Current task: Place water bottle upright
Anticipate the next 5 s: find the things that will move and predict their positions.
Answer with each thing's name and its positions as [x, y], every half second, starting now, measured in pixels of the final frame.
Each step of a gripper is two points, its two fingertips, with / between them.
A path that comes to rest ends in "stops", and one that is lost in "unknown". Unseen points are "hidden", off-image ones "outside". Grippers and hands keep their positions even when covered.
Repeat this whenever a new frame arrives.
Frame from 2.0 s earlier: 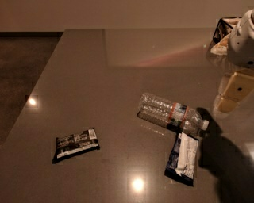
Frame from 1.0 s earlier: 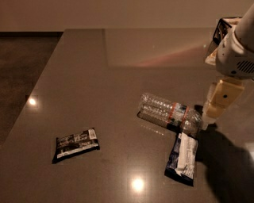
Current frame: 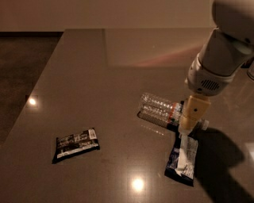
clear plastic water bottle: [172, 114] [172, 112] [172, 111] [169, 95] [167, 79] [162, 64] [154, 53] [155, 53] [155, 53] [149, 50] [142, 48]
robot gripper with tan fingers: [183, 133]/[186, 105] [180, 129]/[183, 106] [177, 125]/[181, 107] [177, 106]/[176, 89] [176, 87]/[171, 72] [174, 69]/[165, 55] [169, 53]/[156, 41] [171, 53]/[157, 41] [170, 53]/[156, 41] [162, 54]/[150, 39] [153, 53]/[143, 37]

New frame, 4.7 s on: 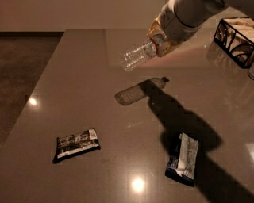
clear plastic water bottle: [147, 49] [139, 47] [130, 46] [125, 46] [125, 46] [126, 43] [130, 36] [133, 28] [137, 25] [143, 21] [147, 19]
robot gripper with tan fingers: [159, 55]/[148, 38] [150, 53]/[140, 37] [140, 51]/[131, 35] [133, 51]/[125, 36] [133, 51]/[125, 36] [135, 49]/[126, 34] [139, 42]/[130, 25] [142, 34]/[134, 17] [145, 32]/[137, 13] [153, 26]/[143, 8] [154, 18]/[151, 9]

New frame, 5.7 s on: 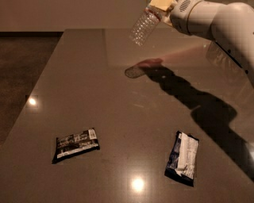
clear plastic water bottle: [151, 17] [156, 19] [160, 23] [160, 28] [161, 33] [163, 34] [161, 37] [160, 38] [160, 40] [158, 44] [153, 47]
robot gripper with tan fingers: [150, 6]/[164, 14] [151, 11]/[166, 13] [151, 17]/[168, 15] [151, 24]/[168, 17] [151, 31]/[169, 21] [152, 32]/[170, 23] [151, 33]/[168, 27] [151, 32]/[168, 28] [150, 34]/[168, 31] [148, 38]/[166, 35] [144, 41]/[162, 37]

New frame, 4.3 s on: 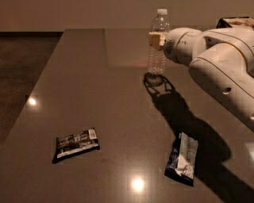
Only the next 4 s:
clear plastic water bottle: [159, 43] [154, 46] [148, 49] [142, 53] [139, 56] [138, 61] [138, 64] stops
robot gripper with tan fingers: [150, 37]/[167, 34] [145, 40]/[163, 36] [139, 43]/[157, 40] [132, 47]/[151, 44] [129, 50]/[148, 47] [129, 55]/[147, 50] [128, 58]/[147, 53] [128, 60]/[147, 55] [125, 60]/[148, 54]

